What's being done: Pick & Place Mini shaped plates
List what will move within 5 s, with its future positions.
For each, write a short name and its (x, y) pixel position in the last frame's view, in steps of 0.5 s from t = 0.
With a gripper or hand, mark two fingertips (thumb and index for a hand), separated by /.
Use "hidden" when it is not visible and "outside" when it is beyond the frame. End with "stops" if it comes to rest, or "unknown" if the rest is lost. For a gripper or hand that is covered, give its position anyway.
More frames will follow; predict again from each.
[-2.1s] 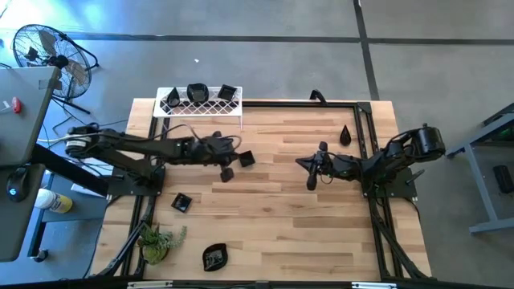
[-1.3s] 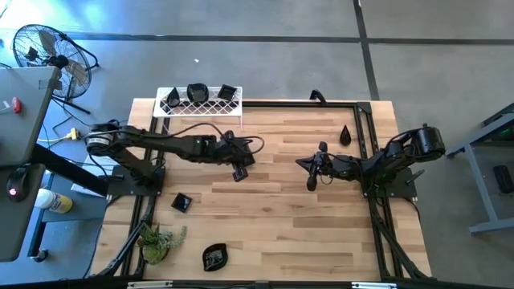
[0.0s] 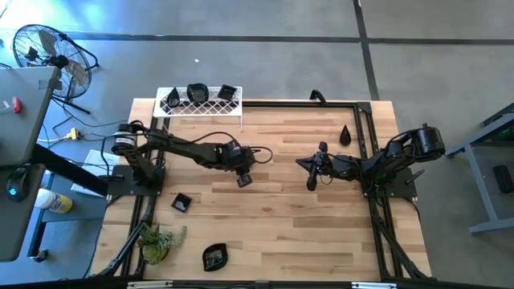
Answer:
robot's left gripper: (248, 161)/(250, 167) (247, 163)/(249, 167) (254, 164)/(254, 164) (254, 145)/(254, 145) (231, 108)/(231, 108) (226, 94)/(226, 94) (226, 94)/(226, 94) (224, 90)/(224, 94) (227, 88)/(227, 93) (223, 81)/(223, 81) (226, 84)/(226, 84)

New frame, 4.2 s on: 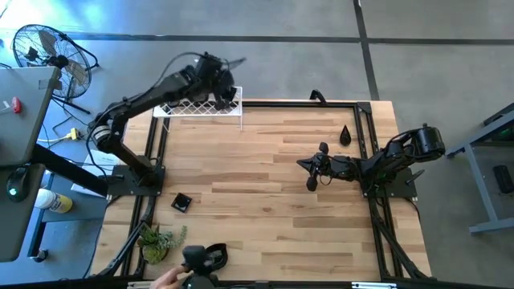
human hand: (181, 283)/(185, 268) (183, 282)/(188, 266) (184, 280)/(191, 265) (186, 278)/(193, 263) (186, 277)/(193, 260) (187, 277)/(193, 261) (182, 277)/(187, 261) (169, 273)/(174, 256) (174, 274)/(179, 257) (177, 271)/(183, 255) (173, 273)/(178, 258)
robot's left gripper: (227, 81)/(227, 82) (226, 82)/(226, 82) (229, 87)/(229, 87) (228, 87)/(228, 87) (227, 83)/(227, 84) (228, 87)/(228, 87) (230, 86)/(230, 86) (214, 77)/(214, 77) (217, 82)/(217, 82) (222, 79)/(222, 79) (223, 81)/(223, 81)

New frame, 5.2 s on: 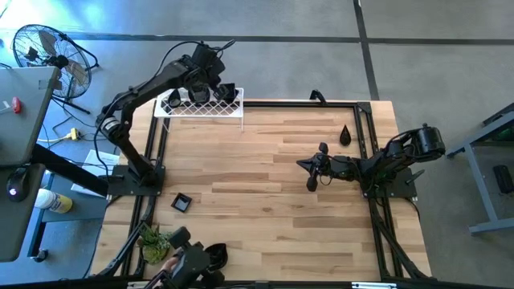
human hand: (171, 274)/(176, 258) (176, 275)/(181, 260) (177, 275)/(183, 259) (178, 274)/(186, 258) (179, 274)/(187, 259) (181, 278)/(188, 262) (181, 287)/(186, 273) (179, 287)/(184, 275) (185, 287)/(190, 277) (191, 286)/(190, 276) (196, 284)/(189, 276)
robot's left gripper: (219, 78)/(219, 78) (219, 83)/(219, 83) (223, 81)/(223, 81) (221, 80)/(221, 80) (224, 82)/(224, 82) (226, 81)/(226, 81) (224, 95)/(224, 95) (222, 95)/(222, 97) stops

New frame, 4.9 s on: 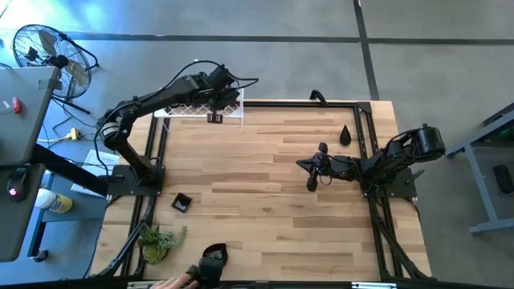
human hand: (196, 283)/(190, 275) (195, 284)/(189, 276) (194, 286)/(189, 279) (195, 286)/(189, 279) (198, 285)/(192, 277) (201, 283)/(194, 275) (210, 286)/(203, 278) (204, 283)/(205, 274) (204, 283)/(207, 272) (198, 284)/(203, 272) (195, 286)/(198, 274)
robot's left gripper: (224, 97)/(224, 100) (224, 98)/(224, 98) (224, 98)/(224, 98) (223, 97)/(223, 97) (227, 93)/(227, 93) (227, 92)/(227, 95) (236, 96)/(236, 97) (238, 95)/(238, 95) (240, 97)/(240, 97) (238, 95)/(238, 95) (229, 87)/(232, 91)

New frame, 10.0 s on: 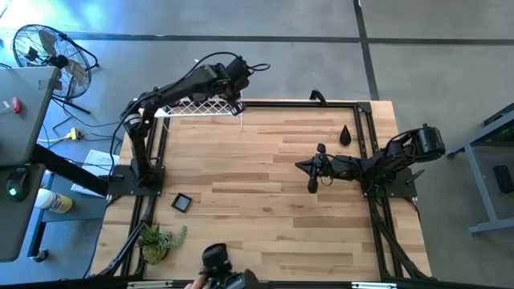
robot's left gripper: (233, 92)/(234, 94) (230, 91)/(233, 96) (231, 89)/(232, 91) (231, 88)/(234, 94) (230, 92)/(233, 98) (230, 95)/(230, 96) (228, 94)/(229, 95) (229, 95)/(230, 99) (243, 96)/(243, 96) (260, 110)/(260, 110) (259, 119)/(259, 119)

